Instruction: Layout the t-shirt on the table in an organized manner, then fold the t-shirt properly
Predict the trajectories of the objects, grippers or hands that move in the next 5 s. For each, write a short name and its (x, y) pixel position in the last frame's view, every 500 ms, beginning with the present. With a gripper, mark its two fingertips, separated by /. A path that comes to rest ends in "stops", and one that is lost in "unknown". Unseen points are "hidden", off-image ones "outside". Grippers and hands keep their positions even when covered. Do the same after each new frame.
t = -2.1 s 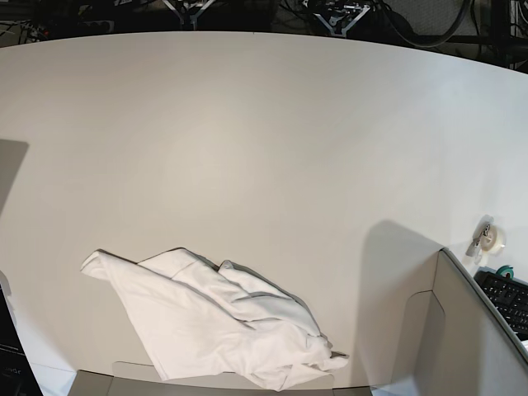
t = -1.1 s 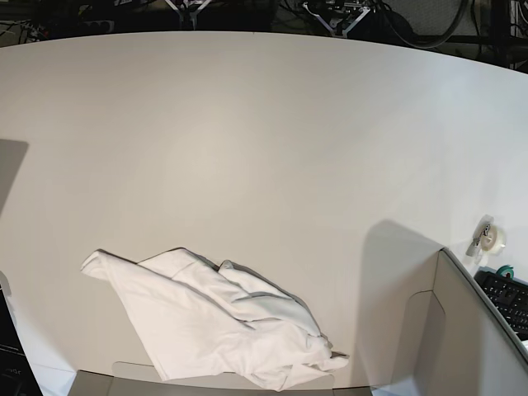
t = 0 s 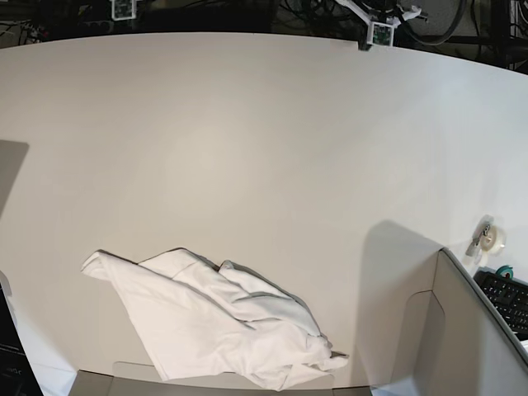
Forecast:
white t-shirt: (219, 320) (219, 320) (219, 320) (219, 320) (219, 320) (216, 299) (208, 257) (201, 224) (201, 222) (174, 220) (132, 207)
robot's left gripper: (361, 43)/(360, 43) (378, 108)/(377, 108) (361, 179)/(346, 176) (359, 177)/(345, 174) (358, 175)/(343, 172) (365, 159)/(355, 157) (387, 157)/(376, 155) (406, 161)/(392, 159) (406, 165)/(391, 163) (404, 162)/(390, 161) (365, 164)/(351, 160)
robot's right gripper: (135, 23)/(135, 23) (107, 127)/(107, 127) (128, 240)/(112, 236) (206, 247)/(177, 250) (202, 256)/(174, 259) (206, 214)/(205, 214) (197, 109)/(196, 109) (218, 150)/(191, 159) (185, 228)/(161, 228) (113, 214)/(112, 214) (84, 180)/(83, 180)

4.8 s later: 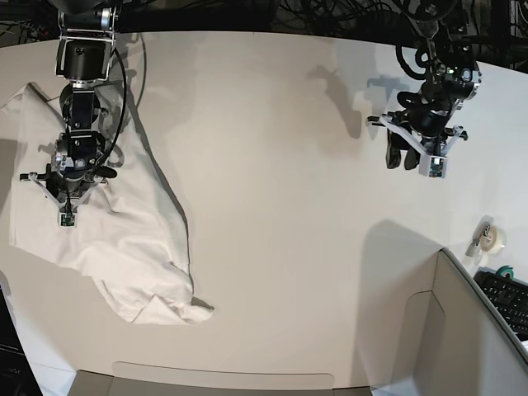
white t-shirt: (102, 210) (177, 201) (252, 189) (252, 189) (252, 189) (252, 189) (262, 193) (269, 197) stops
robot's left gripper: (395, 163)/(381, 161) (365, 169)/(351, 165) (370, 180)/(355, 175) (372, 169)/(357, 164) (370, 166)/(356, 161) (370, 159)/(355, 154) (411, 159)/(397, 156) (438, 140)/(424, 138) (438, 141)/(423, 139) (412, 206)/(398, 201) (371, 224)/(358, 221)
robot's right gripper: (65, 187)/(65, 187) (182, 178)/(182, 178) (232, 174)/(227, 175) (142, 188)/(129, 179) (134, 172)/(127, 161) (148, 180)/(147, 179) (280, 248)/(279, 248) (354, 310)/(338, 311) (350, 286)/(312, 284) (231, 251)/(207, 248) (220, 224)/(214, 222)

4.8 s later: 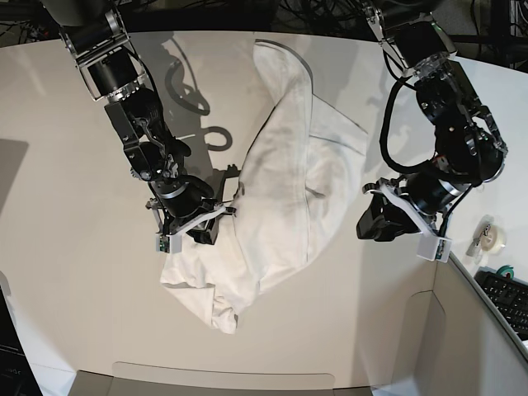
white t-shirt: (271, 199) (271, 199) (271, 199) (271, 199) (271, 199) (271, 199) (271, 198) (268, 191) (265, 184) (264, 182) (262, 179)
robot's left gripper: (374, 231)/(361, 228) (370, 202)/(357, 199) (371, 186)/(359, 183) (374, 176)/(362, 173) (375, 176)/(362, 173) (377, 176)/(364, 173) (379, 176)/(366, 173) (380, 173)/(367, 170) (350, 155)/(339, 147) (290, 115)/(283, 101) (275, 123)/(265, 111)
robot's right gripper: (219, 236)/(215, 236) (176, 222)/(165, 210) (211, 243)/(200, 229) (209, 235)/(209, 235) (183, 240)/(172, 224) (202, 238)/(191, 221) (208, 231)/(206, 227) (205, 261)/(204, 260) (216, 311)/(215, 310) (216, 296)/(215, 296) (261, 240)/(260, 239)

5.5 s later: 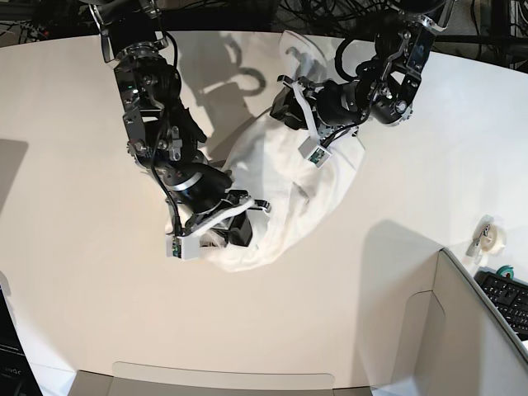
white t-shirt: (264, 174) (254, 171) (244, 168) (233, 165) (225, 162) (221, 161) (220, 159) (227, 173) (258, 183) (268, 180) (270, 180)
robot's left gripper: (282, 118)/(271, 109) (342, 151)/(330, 147) (304, 148)/(291, 137) (240, 108)/(230, 94) (258, 111)/(246, 100) (294, 136)/(276, 120) (274, 112)/(258, 97) (312, 162)/(310, 161) (392, 224)/(390, 224) (403, 247)/(391, 246) (388, 211)/(365, 202)
robot's right gripper: (256, 233)/(254, 233) (180, 204)/(179, 203) (174, 181)/(172, 180) (110, 173)/(109, 173) (132, 151)/(131, 152) (135, 152)/(133, 152) (136, 150)/(134, 151) (138, 150)/(137, 151) (136, 144)/(135, 144) (142, 133)/(140, 134) (171, 170)/(169, 170)

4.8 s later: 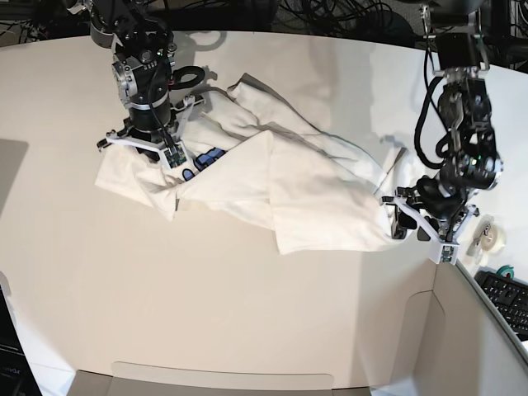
white t-shirt: (266, 178) (276, 181) (286, 185) (295, 188) (297, 189) (298, 189) (299, 190) (299, 190) (294, 190) (290, 189) (289, 189)
robot's left gripper: (405, 233)/(384, 231) (351, 160)/(331, 146) (314, 135)/(294, 122) (291, 131)/(271, 118) (271, 144)/(251, 133) (241, 140)/(222, 129) (212, 131)/(194, 119) (200, 134)/(181, 122) (204, 136)/(185, 123) (199, 130)/(181, 117) (219, 129)/(200, 119)
robot's right gripper: (156, 148)/(155, 148) (188, 190)/(187, 190) (235, 228)/(234, 229) (252, 244)/(251, 245) (274, 255)/(273, 255) (237, 254)/(235, 254) (221, 237)/(220, 238) (197, 245)/(195, 245) (173, 241)/(172, 242) (161, 236)/(160, 237) (158, 232)/(157, 232)

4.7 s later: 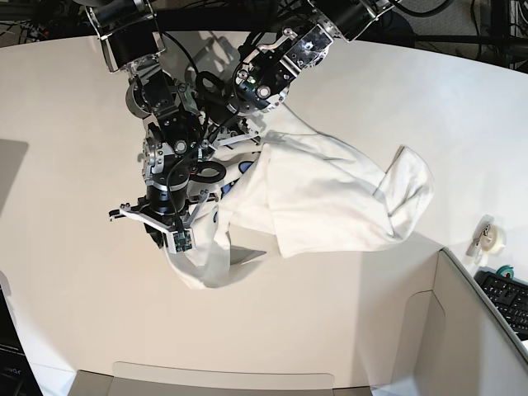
white t-shirt: (290, 189) (289, 189) (289, 190) (293, 194) (300, 200) (312, 201) (320, 207) (324, 214) stops
robot's left gripper: (201, 130)/(183, 118) (224, 130)/(207, 120) (224, 130)/(222, 129) (237, 116)/(236, 115) (266, 134)/(264, 133) (303, 155)/(301, 154) (347, 187)/(345, 186) (407, 221)/(406, 221) (379, 213)/(364, 208) (333, 213)/(313, 202) (317, 220)/(300, 205)
robot's right gripper: (161, 236)/(160, 237) (158, 230)/(157, 231) (159, 227)/(158, 228) (160, 230)/(159, 230) (170, 248)/(169, 248) (197, 286)/(195, 286) (213, 306)/(212, 306) (241, 350)/(239, 350) (263, 354)/(262, 355) (263, 343)/(262, 343) (263, 343)/(262, 343)

